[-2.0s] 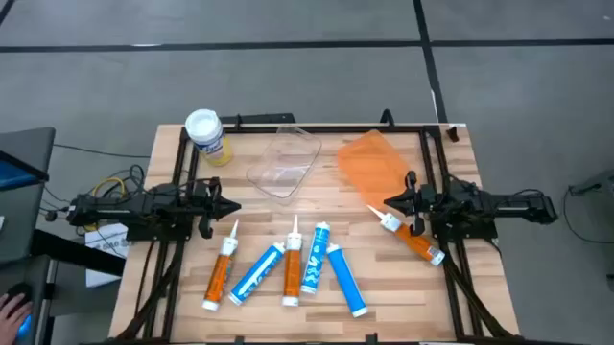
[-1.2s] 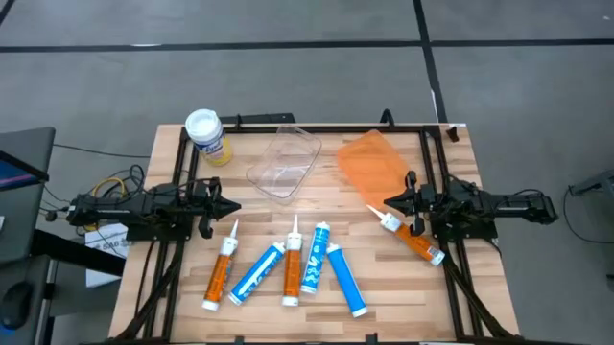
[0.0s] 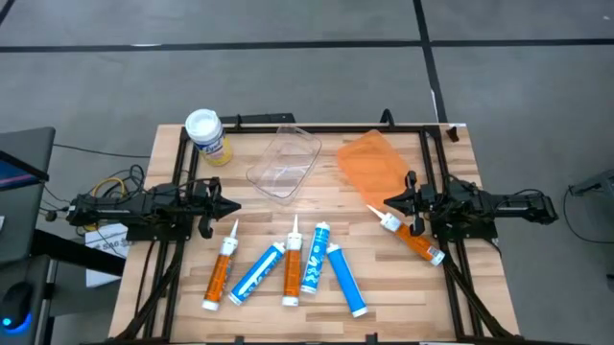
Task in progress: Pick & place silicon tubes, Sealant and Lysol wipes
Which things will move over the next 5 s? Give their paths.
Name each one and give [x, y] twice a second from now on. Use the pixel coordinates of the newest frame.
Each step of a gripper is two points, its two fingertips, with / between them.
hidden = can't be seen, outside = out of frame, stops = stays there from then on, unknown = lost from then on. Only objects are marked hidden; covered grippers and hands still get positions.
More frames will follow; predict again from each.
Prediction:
orange sealant tube with white nozzle: [410, 237] [410, 237] [410, 237] [410, 237] [410, 237] [410, 237] [410, 237] [410, 237] [407, 237] [402, 247] [394, 250]
robot's right gripper: [383, 202]/[383, 202] [383, 202]/[383, 202] [385, 198]/[385, 198] [394, 184]/[394, 184] [412, 210]/[412, 210] [421, 212]/[421, 212] [409, 224]/[418, 214] [400, 229]/[415, 220] [392, 234]/[407, 225] [386, 243]/[397, 235] [371, 255]/[380, 247]

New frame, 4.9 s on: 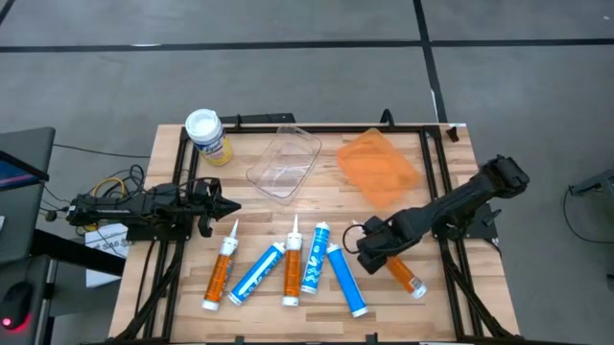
orange sealant tube with white nozzle: [394, 265] [392, 194] [387, 157] stops
robot's left gripper: [242, 207]/[242, 207] [242, 207]/[242, 207] [242, 207]/[242, 207] [242, 208]/[242, 208] [242, 209]/[242, 209] [242, 209]/[242, 209] [242, 209]/[242, 209] [242, 209]/[242, 209] [241, 208]/[241, 208] [240, 206]/[240, 206] [229, 219]/[229, 219]
robot's right gripper: [375, 257]/[384, 249] [376, 184]/[386, 176] [368, 152]/[377, 143] [366, 156]/[374, 148] [368, 158]/[377, 150] [372, 158]/[382, 149] [372, 159]/[383, 148] [368, 169]/[378, 154] [317, 220]/[328, 208] [300, 246]/[311, 235] [322, 227]/[333, 212]

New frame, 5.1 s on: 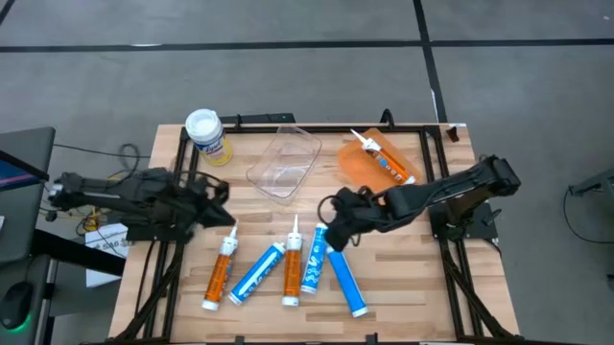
robot's left gripper: [241, 224]/[241, 224] [300, 236]/[300, 236] [308, 232]/[308, 232] [291, 228]/[291, 228] [296, 227]/[296, 227] [296, 229]/[296, 229] [294, 238]/[299, 240] [291, 240]/[302, 243] stops
robot's right gripper: [327, 224]/[339, 209] [365, 208]/[376, 190] [386, 220]/[393, 203] stops

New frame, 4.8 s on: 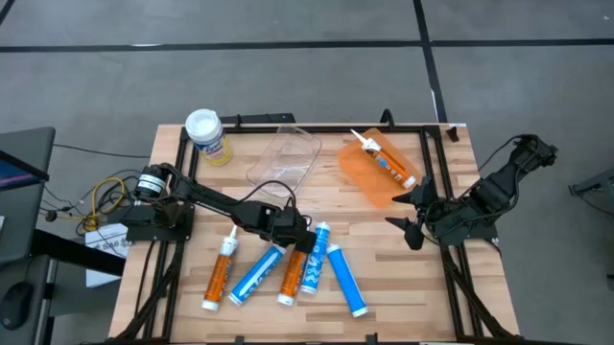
orange sealant tube with white nozzle: [295, 265] [294, 267] [292, 267] [288, 267] [285, 266] [283, 262] stops
blue silicone tube: [257, 273] [257, 273] [256, 273] [253, 273] [249, 273] [246, 272] stops
robot's left gripper: [294, 243]/[305, 246] [292, 242]/[305, 247] [291, 239]/[306, 244] [285, 238]/[299, 243] [277, 238]/[292, 242] [275, 230]/[289, 233] [277, 229]/[290, 232] [282, 230]/[295, 234] [280, 229]/[293, 233] [275, 238]/[289, 243] [282, 247]/[296, 250]

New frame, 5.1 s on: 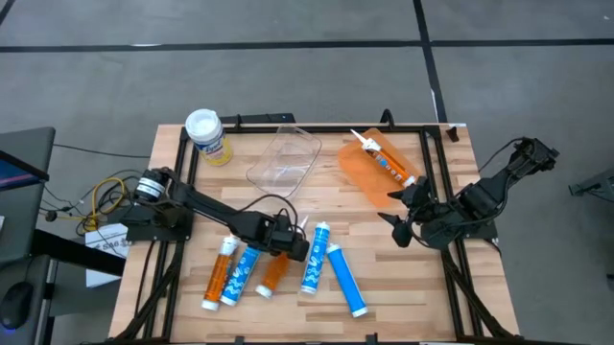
orange sealant tube with white nozzle: [281, 263] [280, 263] [282, 264] [285, 261] [289, 253] [316, 205] [342, 177] [347, 176] [351, 175] stops
robot's left gripper: [281, 249]/[295, 253] [278, 252]/[292, 256] [283, 252]/[294, 255] [283, 247]/[295, 251] [293, 235]/[305, 239] [321, 186]/[333, 193] [347, 160]/[359, 168] [353, 158]/[364, 165] [356, 157]/[367, 165] stops
robot's right gripper: [378, 213]/[387, 195] [378, 213]/[387, 196] [379, 213]/[387, 196] [378, 213]/[387, 196] [379, 217]/[387, 199] [371, 221]/[378, 202] [364, 211]/[371, 194] [351, 201]/[358, 183] [339, 195]/[345, 177] stops

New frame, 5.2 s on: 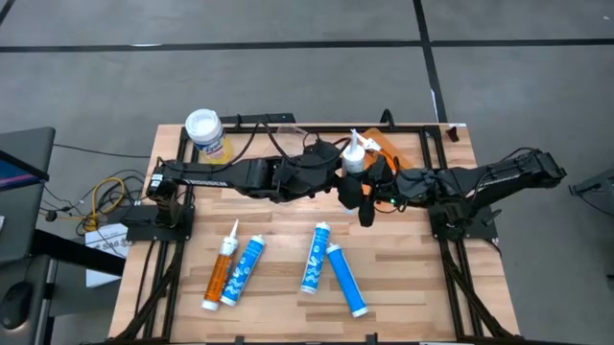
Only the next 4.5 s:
orange sealant tube with white nozzle: [352, 176] [362, 167] [371, 157] [371, 158] [374, 166] [378, 168] stops
robot's left gripper: [351, 158]/[366, 170] [337, 155]/[352, 168] [306, 167]/[322, 178] [298, 179]/[314, 190] [282, 190]/[299, 201] [279, 196]/[295, 207] [278, 198]/[294, 210] [278, 198]/[294, 210] [278, 198]/[294, 210] [277, 206]/[292, 219]
robot's right gripper: [338, 190]/[343, 178] [345, 181]/[351, 170] [369, 166]/[378, 158] [368, 165]/[377, 157] [376, 175]/[384, 165] [380, 179]/[388, 168] [385, 177]/[394, 167] stops

